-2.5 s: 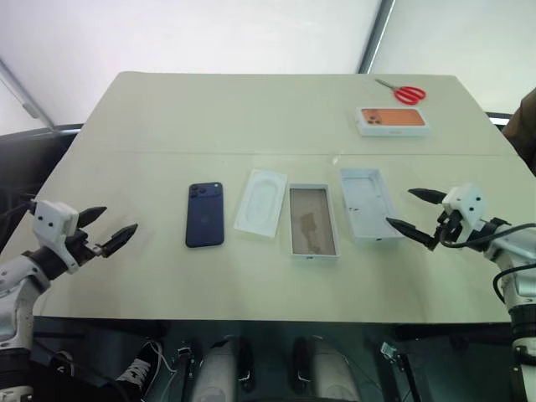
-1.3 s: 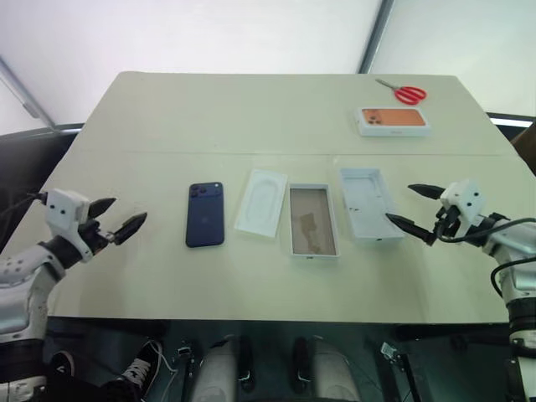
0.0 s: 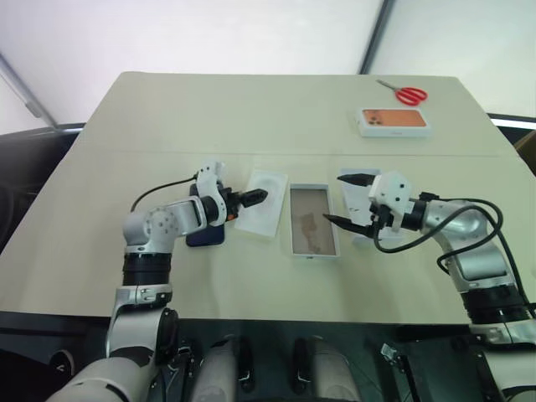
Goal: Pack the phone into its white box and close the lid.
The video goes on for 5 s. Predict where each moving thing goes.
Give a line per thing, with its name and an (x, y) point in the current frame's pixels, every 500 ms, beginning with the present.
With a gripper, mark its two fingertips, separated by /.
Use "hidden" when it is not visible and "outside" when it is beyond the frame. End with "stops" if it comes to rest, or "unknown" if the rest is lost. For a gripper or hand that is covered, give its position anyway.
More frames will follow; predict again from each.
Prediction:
white insert tray: (261, 203) (261, 200) (260, 198) (248, 171) (248, 163) (252, 157) (266, 174) (276, 188) (280, 198) stops
white box base: (313, 221) (314, 221) (316, 221) (316, 221) (312, 214) (283, 199) stops
left gripper: (268, 193)/(258, 198) (260, 194)/(254, 198) (250, 195)/(247, 199) (235, 172)/(233, 175) (234, 165)/(232, 169) (239, 159)/(236, 162) (254, 173)/(250, 177) (266, 178)/(260, 183) (275, 178)/(265, 183) (214, 165)/(240, 163) (214, 165)/(240, 165)
right gripper: (337, 178)/(322, 214) (337, 178)/(322, 215) (336, 179)/(322, 215) (312, 236)/(308, 273) (306, 244)/(303, 249) (277, 222)/(276, 237) (317, 192)/(307, 218) (326, 187)/(314, 211) (322, 176)/(308, 200) (276, 204)/(276, 207) (281, 209)/(281, 212)

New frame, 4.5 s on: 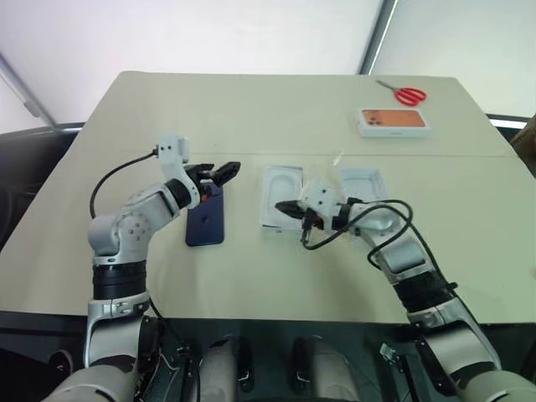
left gripper: (214, 165)/(240, 163) (214, 165)/(240, 165) (211, 164)/(238, 164) (207, 174)/(234, 174) (192, 193)/(197, 197) (195, 205)/(187, 210) (209, 205)/(195, 213) (223, 203)/(205, 213) (221, 206)/(206, 214) (218, 209)/(207, 215) (222, 200)/(205, 211)
right gripper: (276, 204)/(276, 207) (281, 209)/(281, 212) (278, 190)/(277, 193) (280, 191)/(279, 194) (243, 200)/(242, 203) (229, 209)/(228, 213) stops

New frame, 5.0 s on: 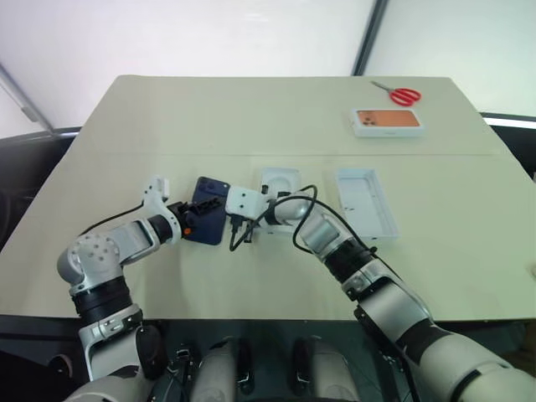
dark blue phone: (207, 211) (203, 213) (199, 215) (204, 212) (206, 209) (201, 201) (210, 195) (211, 190) (213, 184) (223, 174) (240, 185)
white insert tray: (281, 199) (277, 199) (273, 199) (275, 197) (276, 197) (276, 197) (275, 197) (271, 195) (266, 194) (264, 201) (265, 203)
white box base: (281, 201) (277, 201) (273, 201) (275, 200) (276, 199) (276, 199) (275, 199) (271, 198) (266, 197) (264, 203) (265, 205)
left gripper: (222, 200)/(205, 211) (211, 207)/(197, 215) (199, 214)/(189, 220) (198, 214)/(192, 219) (195, 214)/(193, 219) (192, 205)/(190, 209) (201, 199)/(198, 203) (201, 195)/(199, 199) (202, 190)/(199, 194) (212, 179)/(210, 183) (230, 189)/(228, 193)
right gripper: (228, 212)/(227, 215) (227, 212)/(226, 215) (226, 211)/(225, 214) (226, 207)/(225, 210) (223, 191)/(223, 193) (267, 208)/(261, 234) (270, 222)/(269, 232) (266, 221)/(264, 230) (262, 219)/(260, 227) (258, 222)/(253, 242) (288, 193)/(281, 217)

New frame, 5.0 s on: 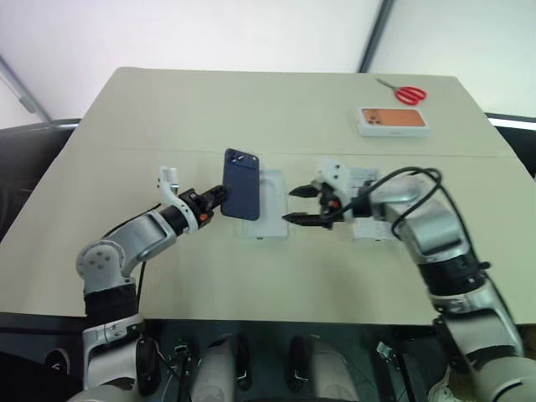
dark blue phone: (240, 185) (255, 198) (255, 200) (258, 201) (260, 202) (260, 202) (305, 205) (313, 204) (319, 203) stops
white insert tray: (265, 203) (262, 202) (262, 202) (262, 202) (262, 202) (262, 202) (305, 205) (313, 204) (319, 203) stops
white box base: (265, 205) (262, 204) (262, 204) (262, 204) (262, 204) (262, 204) (306, 207) (314, 205) (320, 204) stops
white box lid with blue phone picture: (368, 205) (368, 205) (368, 205) (368, 205) (368, 205) (368, 205) (379, 207) (383, 206) (388, 204) (392, 203) (396, 201)
left gripper: (230, 189)/(228, 193) (245, 200)/(242, 204) (254, 193)/(244, 203) (248, 194)/(241, 201) (230, 190)/(227, 194) (241, 199)/(238, 208) (282, 203)/(277, 214) (293, 198)/(287, 211) (292, 189)/(286, 204) (275, 181)/(278, 201) (258, 173)/(270, 198)
right gripper: (288, 193)/(281, 217) (315, 183)/(306, 205) (307, 186)/(298, 208) (303, 185)/(294, 207) (299, 186)/(291, 203) (293, 203)/(292, 206) (326, 199)/(326, 203) (336, 200)/(335, 203) (345, 199)/(344, 201) (363, 204)/(352, 211) (380, 209)/(360, 221)

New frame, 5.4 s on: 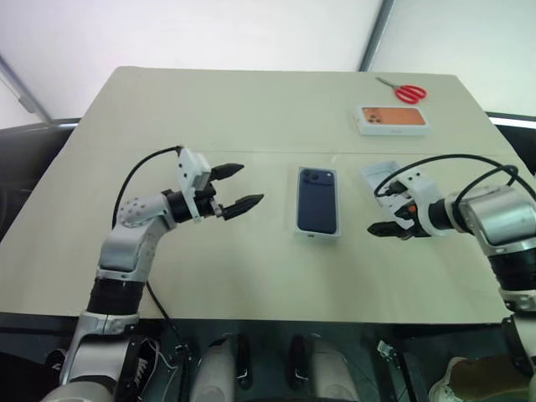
white box lid with blue phone picture: (399, 200) (392, 187) (385, 172) (299, 153) (278, 182) (294, 192) (312, 196) (312, 196) (314, 197) (317, 197) (319, 199)
left gripper: (245, 166)/(264, 195) (246, 176)/(265, 206) (246, 181)/(264, 213) (242, 174)/(262, 201) (263, 187)/(266, 194) (289, 192)/(287, 195) (320, 193)/(318, 197) (301, 197)/(300, 200) (287, 199)/(286, 202) (292, 198)/(291, 201) (296, 197)/(294, 200)
right gripper: (394, 213)/(367, 229) (387, 200)/(370, 209) (377, 183)/(370, 186) (292, 165)/(289, 166) (274, 184)/(271, 184) (325, 177)/(314, 177) (377, 162)/(352, 168) (353, 171)/(341, 175) (334, 178)/(333, 182) (341, 185)/(340, 188) (345, 193)/(344, 196)

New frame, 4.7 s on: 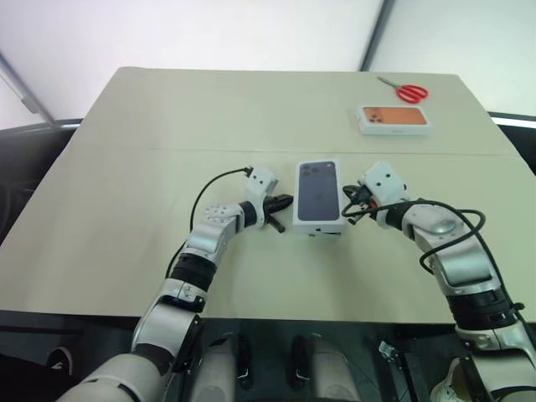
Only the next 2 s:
left gripper: (294, 197)/(292, 200) (296, 186)/(294, 189) (296, 157)/(294, 161) (310, 185)/(308, 188) (289, 200)/(297, 213)
right gripper: (343, 188)/(343, 190) (348, 182)/(347, 185) (355, 154)/(354, 157) (336, 185)/(336, 187) (332, 205)/(326, 217)

